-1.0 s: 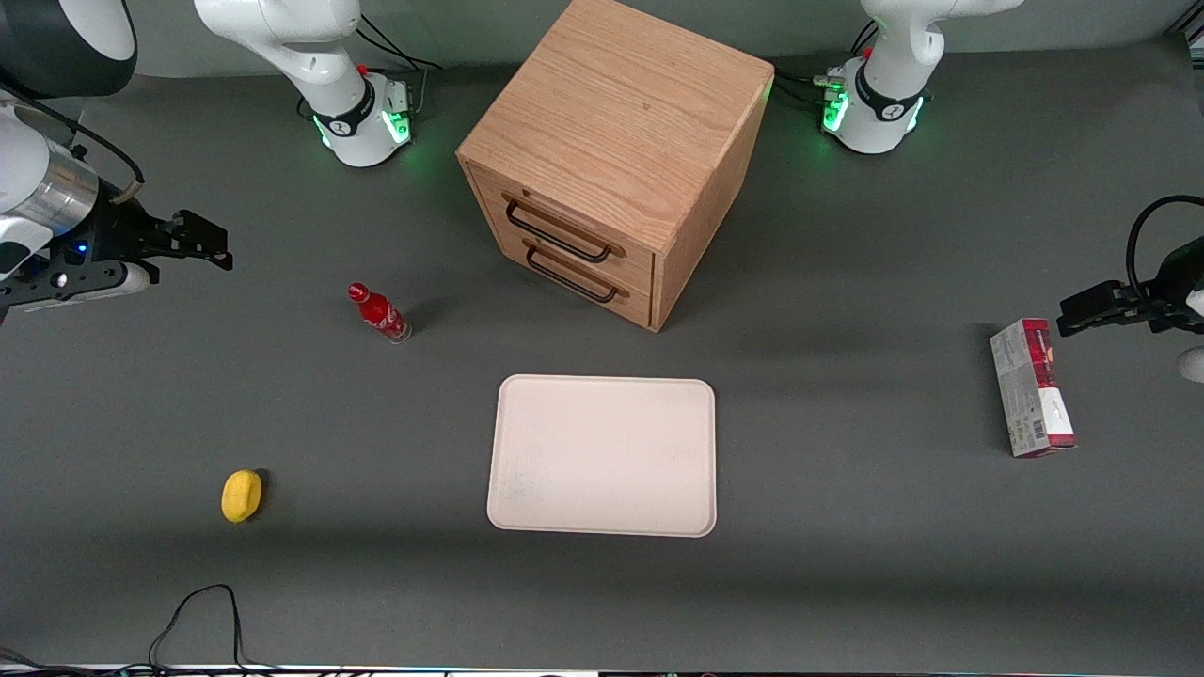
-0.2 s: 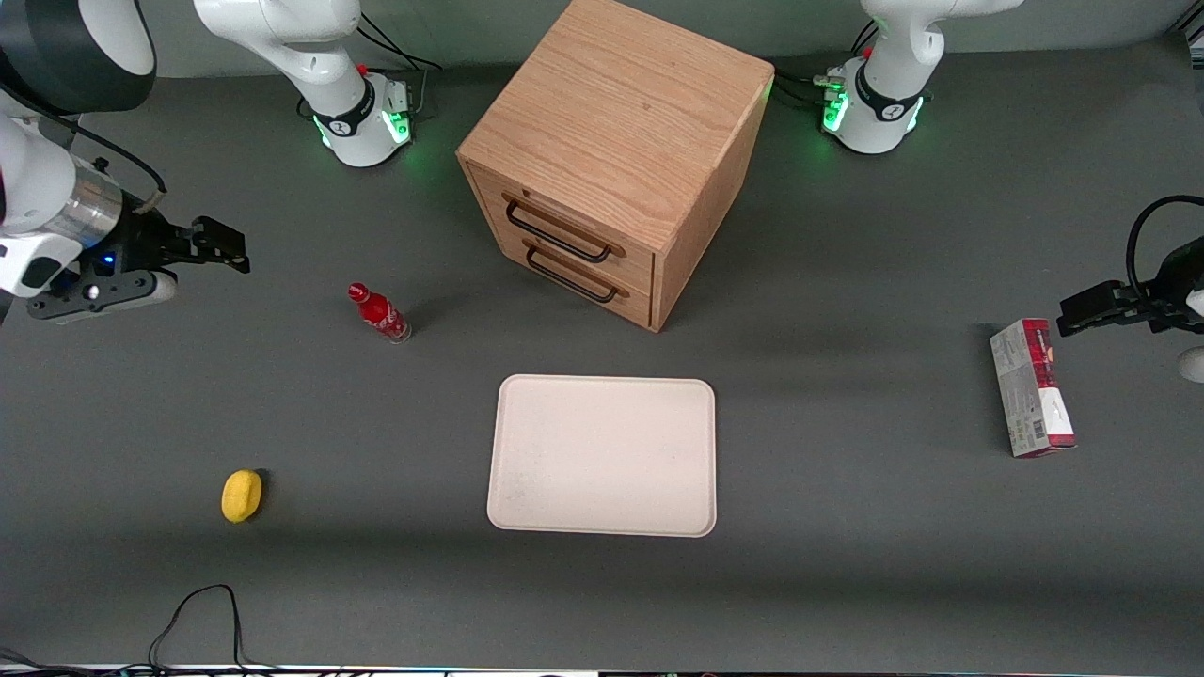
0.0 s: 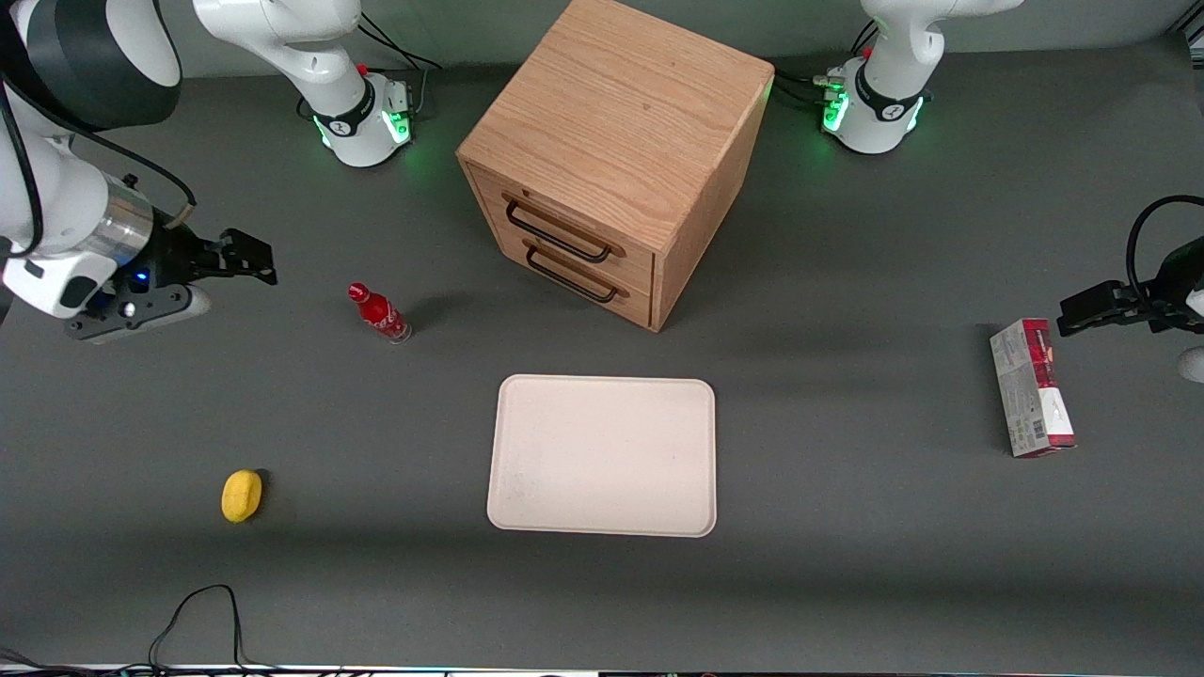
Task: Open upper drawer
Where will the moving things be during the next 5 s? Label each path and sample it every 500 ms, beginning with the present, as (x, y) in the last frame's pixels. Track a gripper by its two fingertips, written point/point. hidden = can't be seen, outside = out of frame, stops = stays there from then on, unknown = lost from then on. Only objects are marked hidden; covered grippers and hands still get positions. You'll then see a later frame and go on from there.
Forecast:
upper wooden drawer with black handle: (600, 165) (600, 165) (600, 165) (600, 165) (600, 165) (600, 165) (600, 165) (594, 175) (579, 199) (564, 224) (548, 248)
gripper: (204, 295)/(270, 276) (287, 320)/(349, 292) (411, 317)/(462, 278) (481, 305)/(513, 253) (519, 286)/(546, 233) (527, 282)/(552, 230) (528, 287)/(553, 236) (519, 297)/(546, 247) (502, 326)/(532, 277) (482, 357)/(516, 309) (455, 380)/(492, 332)

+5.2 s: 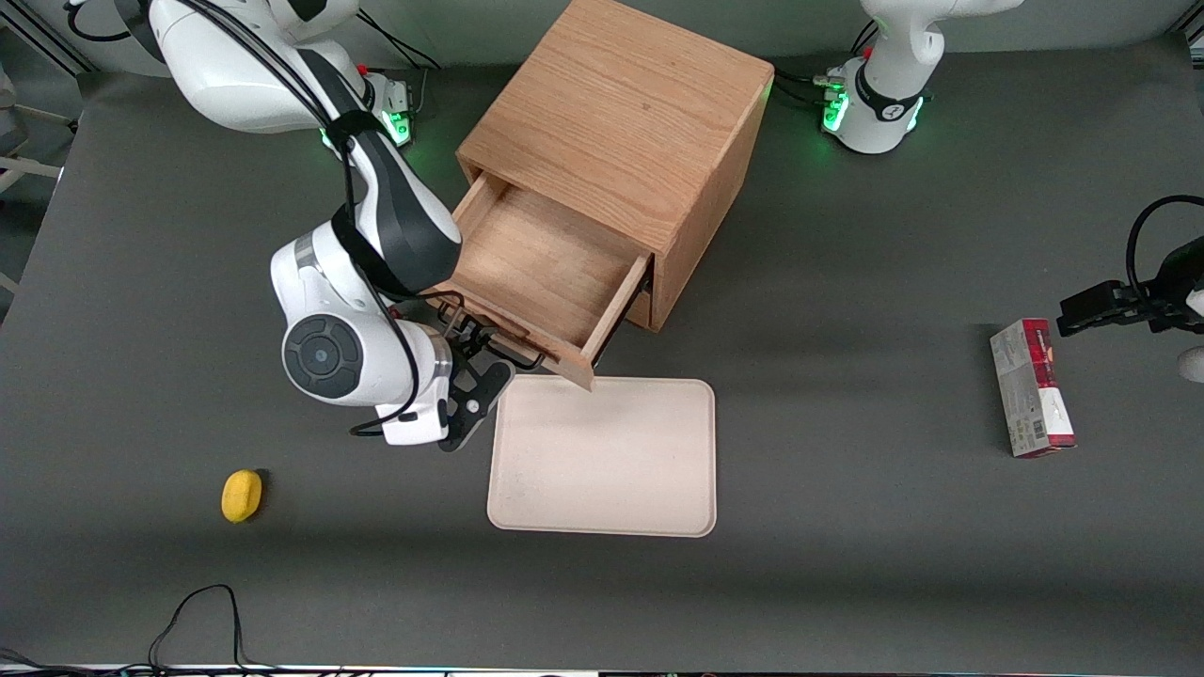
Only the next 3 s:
upper wooden drawer with black handle: (542, 258) (528, 279) (519, 292) (512, 302) stops
gripper: (449, 388)/(486, 340) (437, 415)/(476, 368) (428, 432)/(468, 386) (414, 442)/(456, 396) (378, 428)/(422, 380) (286, 356)/(344, 313) (227, 290)/(291, 268)

